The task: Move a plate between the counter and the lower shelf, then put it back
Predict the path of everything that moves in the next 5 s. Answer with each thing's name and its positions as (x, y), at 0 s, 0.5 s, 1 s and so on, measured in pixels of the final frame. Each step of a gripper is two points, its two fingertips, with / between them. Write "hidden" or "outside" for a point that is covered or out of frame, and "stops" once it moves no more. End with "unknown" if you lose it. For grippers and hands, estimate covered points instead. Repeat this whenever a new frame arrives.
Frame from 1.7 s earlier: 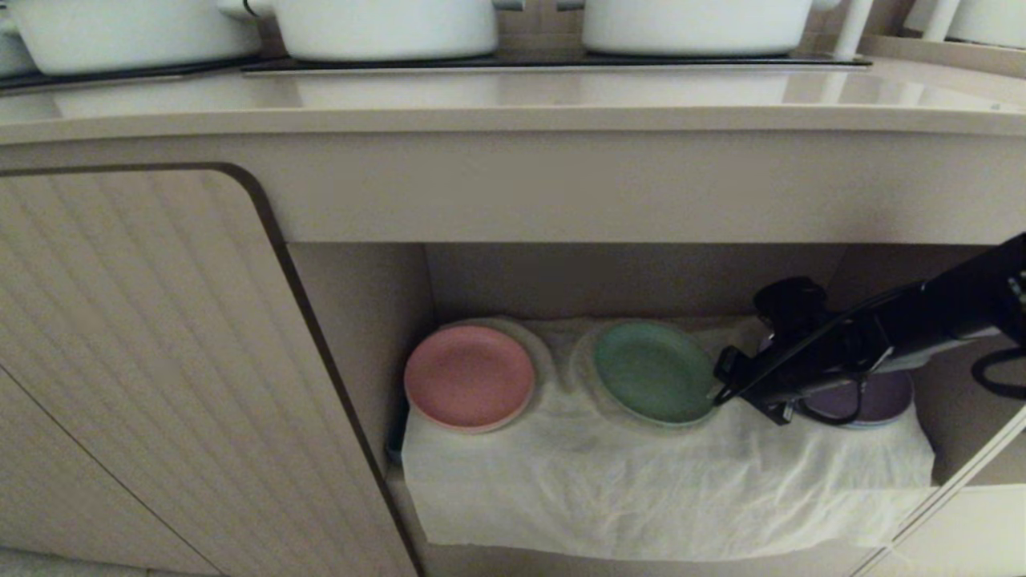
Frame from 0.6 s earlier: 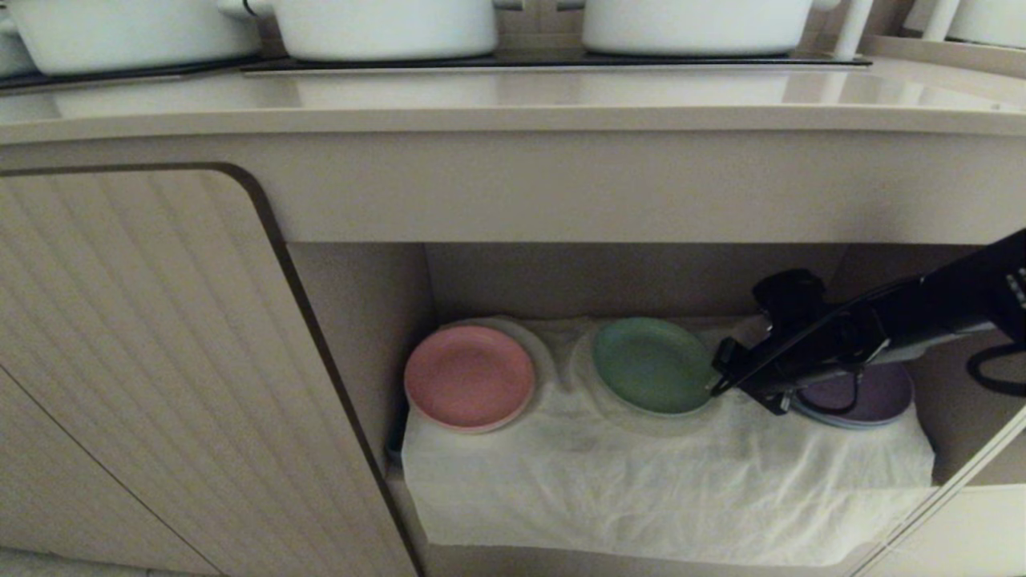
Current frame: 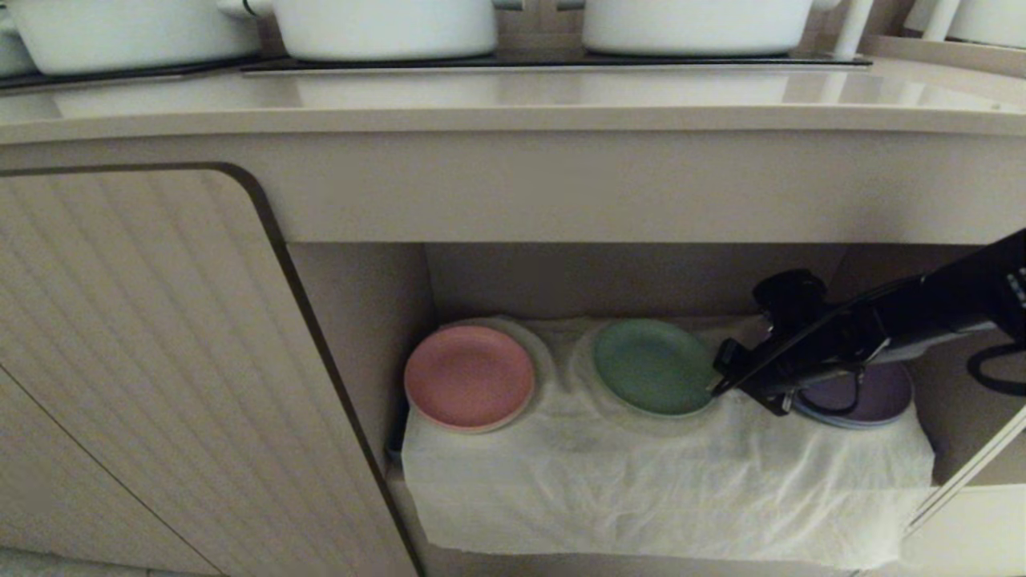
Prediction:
robot's right gripper: (712, 389)/(715, 392) (709, 386)/(720, 393) (700, 378)/(738, 405) (704, 376)/(755, 411) (711, 383)/(770, 423) (738, 427)/(810, 461) (781, 469)/(851, 493) (880, 554)/(884, 555) outside (953, 554)/(956, 553) outside

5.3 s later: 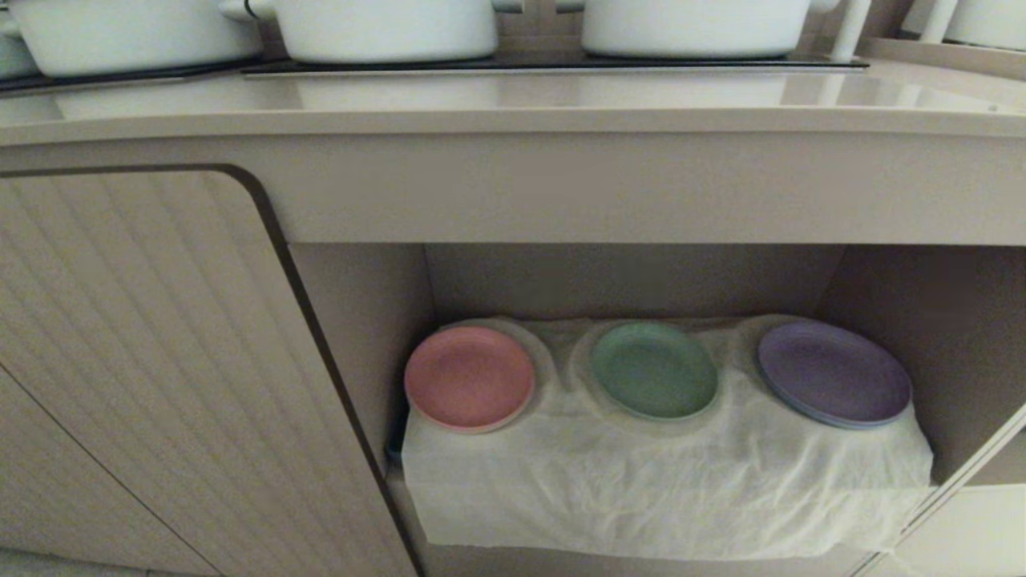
robot's right gripper: outside outside outside outside outside outside outside outside outside (1011, 492)/(1014, 492) (900, 500)/(903, 499)

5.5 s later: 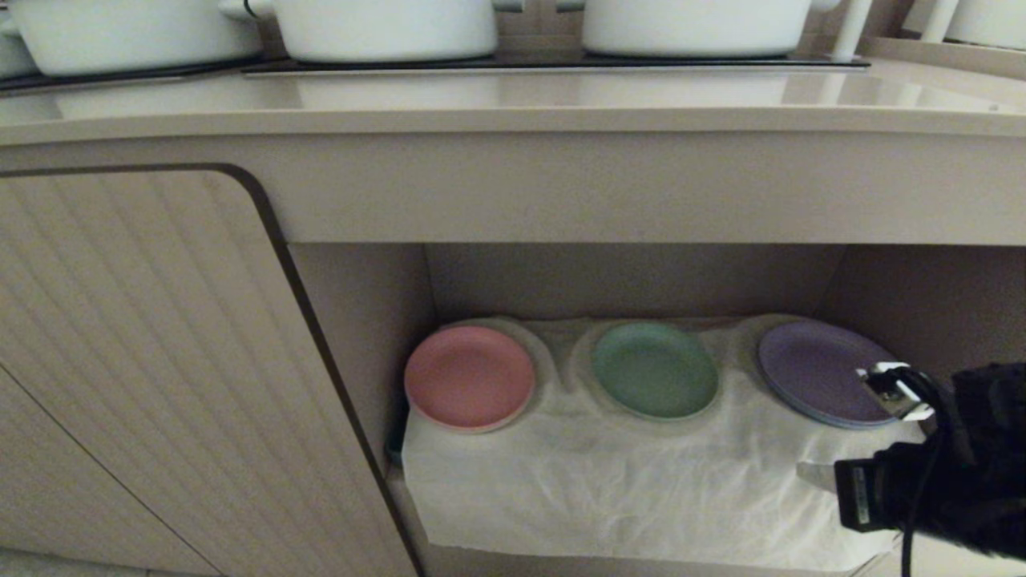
robot's right gripper: (798, 473)/(801, 473) (766, 449)/(769, 449) (761, 426)/(764, 427) (742, 400)/(744, 401) (731, 390)/(733, 390) (722, 393)/(725, 393) (722, 394)/(724, 394) (727, 394)/(729, 395) (740, 418)/(742, 419) (736, 412)/(738, 414) (706, 390)/(727, 404)

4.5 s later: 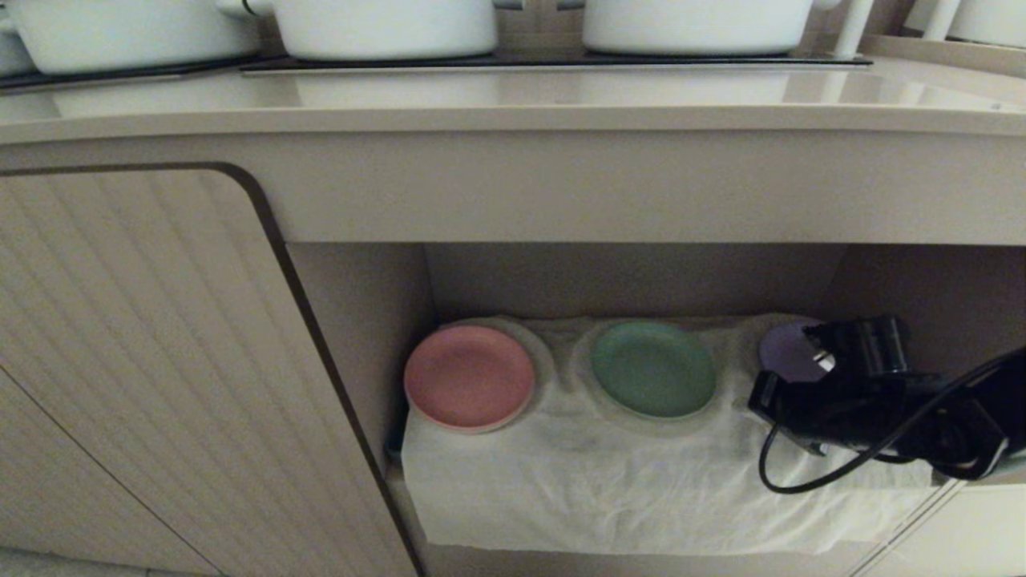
robot's right gripper: (735, 410)/(737, 411) (705, 389)/(727, 404) (692, 389)/(734, 410) (677, 383)/(726, 404) (669, 379)/(720, 399) (668, 371)/(720, 392) (660, 376)/(714, 396) (659, 374)/(712, 394) (660, 377)/(714, 396) (663, 379)/(709, 395) (687, 388)/(690, 389)

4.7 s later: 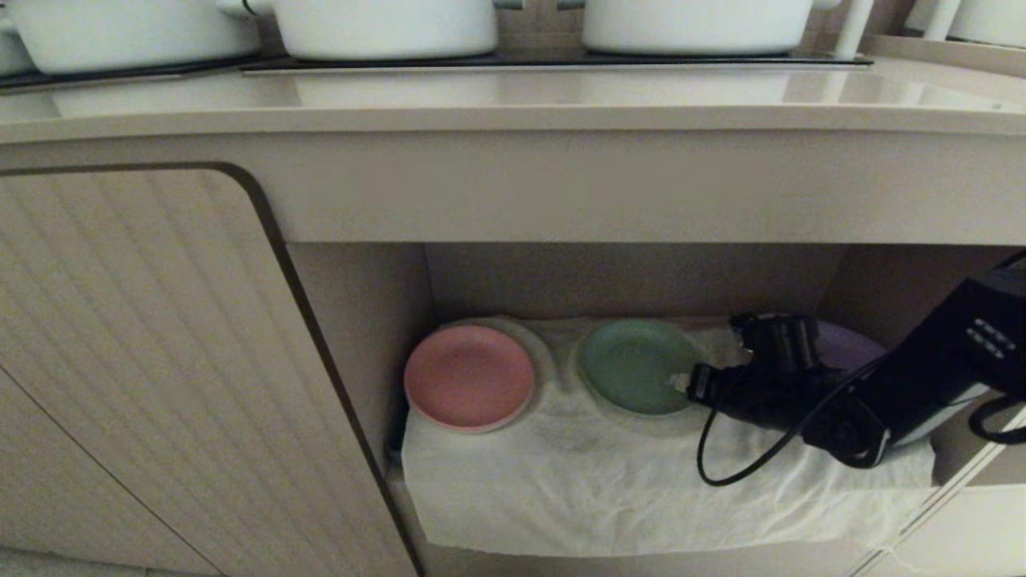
green plate: (640, 367) (636, 373) (633, 379) (638, 386) (649, 394) (669, 412) (691, 439) (712, 463) (743, 504) (771, 559) (792, 575)
robot's right gripper: (672, 383)/(702, 394) (688, 389)/(690, 390) (690, 389)/(692, 390) (696, 385)/(698, 385) (712, 396)/(715, 397) (738, 407)/(741, 408) (761, 432)/(764, 433) (786, 451)/(788, 451) (822, 490)/(825, 490) (865, 558)/(869, 558) outside

